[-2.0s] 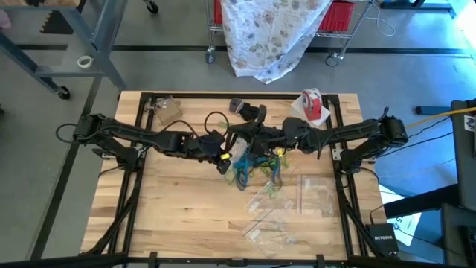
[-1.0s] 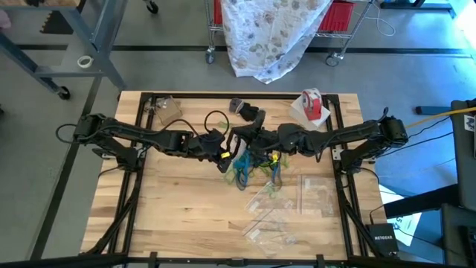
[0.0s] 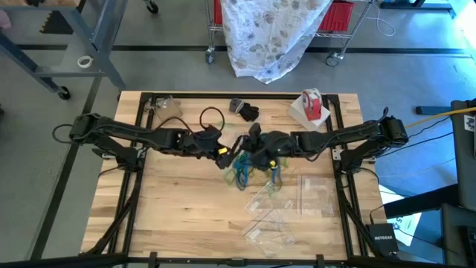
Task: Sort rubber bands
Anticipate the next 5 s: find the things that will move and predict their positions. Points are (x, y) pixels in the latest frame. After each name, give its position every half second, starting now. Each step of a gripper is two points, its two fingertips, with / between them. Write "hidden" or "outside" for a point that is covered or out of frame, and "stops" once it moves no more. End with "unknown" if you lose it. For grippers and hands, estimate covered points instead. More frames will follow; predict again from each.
clear plastic zip bag: (236, 147) (235, 144) (233, 147) (235, 153) (230, 155) (224, 157) (213, 160) (209, 165) stops
robot's left gripper: (230, 150)/(230, 150) (231, 148)/(231, 148) (223, 153)/(223, 153) (226, 156)/(226, 156) (227, 156)/(227, 156) (225, 150)/(225, 150) (208, 154)/(208, 154) (208, 167)/(208, 167) (212, 173)/(215, 176) (212, 178)/(213, 182) (207, 175)/(209, 180)
robot's right gripper: (240, 147)/(240, 146) (236, 147)/(236, 147) (255, 169)/(255, 169) (250, 180)/(247, 171) (230, 163)/(228, 156) (236, 165)/(235, 164) (219, 175)/(219, 175) (217, 177)/(217, 177) stops

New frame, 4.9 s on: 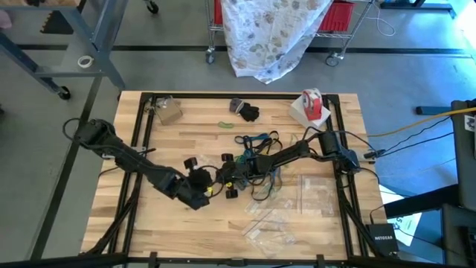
clear plastic zip bag: (206, 165) (206, 165) (207, 165) (208, 167) (211, 169) (214, 171) (219, 172) (221, 173) stops
robot's left gripper: (210, 176)/(211, 180) (209, 172)/(211, 180) (210, 166)/(211, 169) (205, 176)/(205, 177) (213, 170)/(213, 170) (211, 171)/(211, 171) (211, 172)/(211, 172) (211, 172)/(211, 172) stops
robot's right gripper: (216, 178)/(216, 178) (217, 178)/(217, 178) (217, 177)/(217, 177) (216, 177)/(216, 177) (216, 184)/(216, 184) (218, 184)/(218, 180) (254, 187)/(252, 179) (264, 201)/(260, 194) (257, 188)/(255, 180) (254, 186)/(251, 179) (255, 182)/(255, 182)

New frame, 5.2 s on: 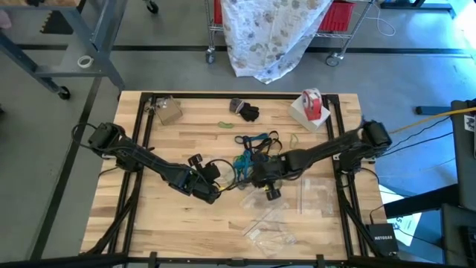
clear plastic zip bag: (225, 173) (227, 173) (229, 173) (231, 173) (231, 173) (231, 173) (232, 175) (232, 178) (232, 181) stops
robot's left gripper: (215, 173)/(215, 173) (218, 175)/(218, 175) (226, 179)/(226, 179) (231, 185)/(231, 185) (233, 189)/(233, 189) (234, 185)/(234, 185) (236, 186)/(236, 186) (233, 186)/(233, 186) stops
robot's right gripper: (256, 181)/(256, 180) (245, 182)/(245, 182) (237, 186)/(237, 186) (233, 193)/(233, 193) (238, 192)/(238, 192) (241, 190)/(241, 190) (232, 173)/(232, 173) (225, 180)/(226, 173) (233, 181)/(233, 171) (242, 180)/(241, 170) (251, 199)/(249, 189)

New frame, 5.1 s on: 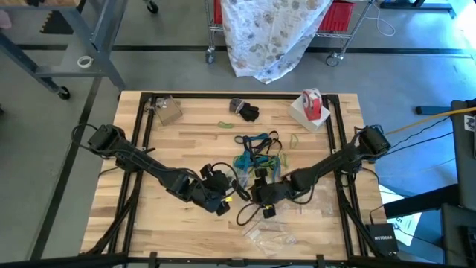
clear plastic zip bag: (236, 179) (237, 179) (236, 179) (237, 175) (233, 172) (227, 171) (221, 169) stops
robot's left gripper: (231, 186)/(231, 186) (231, 185)/(231, 185) (230, 187)/(230, 187) (231, 187)/(231, 187) (231, 185)/(231, 185) (220, 180)/(220, 180) (210, 166)/(210, 166) (212, 174)/(212, 175) (216, 171)/(218, 176) (217, 163)/(218, 169) (216, 160)/(216, 161)
robot's right gripper: (250, 199)/(249, 189) (238, 199)/(238, 195) (238, 187)/(238, 184) (246, 180)/(245, 170) (245, 194)/(242, 186) (232, 185)/(232, 184) (221, 180)/(221, 180) stops

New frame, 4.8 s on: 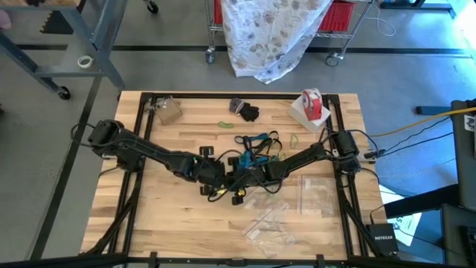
clear plastic zip bag: (219, 167) (219, 167) (219, 166) (225, 162) (225, 165) (225, 165) (225, 165) (225, 165) (227, 166) (228, 168) (230, 169)
black rubber band: (257, 147) (257, 147) (257, 147) (257, 147) (257, 147) (257, 148) (257, 148) (257, 150) (255, 158) (253, 166) (251, 172)
blue rubber band: (257, 138) (257, 138) (257, 138) (257, 138) (257, 138) (257, 138) (257, 138) (256, 140) (252, 150) (248, 159) (244, 167)
robot's right gripper: (219, 181)/(219, 181) (219, 182)/(219, 182) (221, 182)/(221, 176) (247, 168)/(246, 160) (265, 152)/(264, 144) (276, 142)/(275, 136) (275, 139)/(275, 139) (278, 141)/(278, 140) (257, 160)/(257, 160) (252, 157)/(252, 157) (265, 145)/(265, 145)

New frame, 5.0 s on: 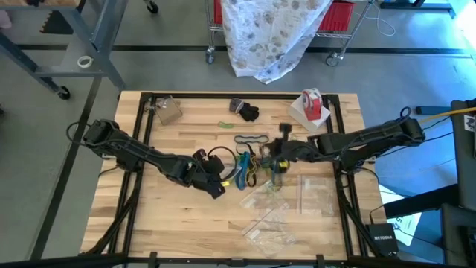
clear plastic zip bag: (230, 169) (232, 167) (237, 170) (239, 173) (242, 174) (244, 174) (246, 171) (248, 168) (248, 167) (247, 166) (242, 166)
robot's left gripper: (222, 171)/(222, 171) (224, 170)/(224, 170) (228, 172)/(228, 172) (229, 176)/(229, 176) (231, 179)/(231, 179) (236, 178)/(236, 178) (235, 175)/(235, 175) (239, 172)/(239, 172) (241, 168)/(241, 168) (237, 168)/(237, 168) (229, 167)/(229, 167)
robot's right gripper: (265, 145)/(265, 145) (247, 164)/(247, 163) (235, 167)/(235, 167) (233, 164)/(233, 164) (234, 164)/(234, 163) (233, 165)/(233, 165) (240, 177)/(240, 177) (239, 172)/(239, 171) (239, 171)/(239, 171) (235, 165)/(236, 163) (244, 167)/(245, 157)

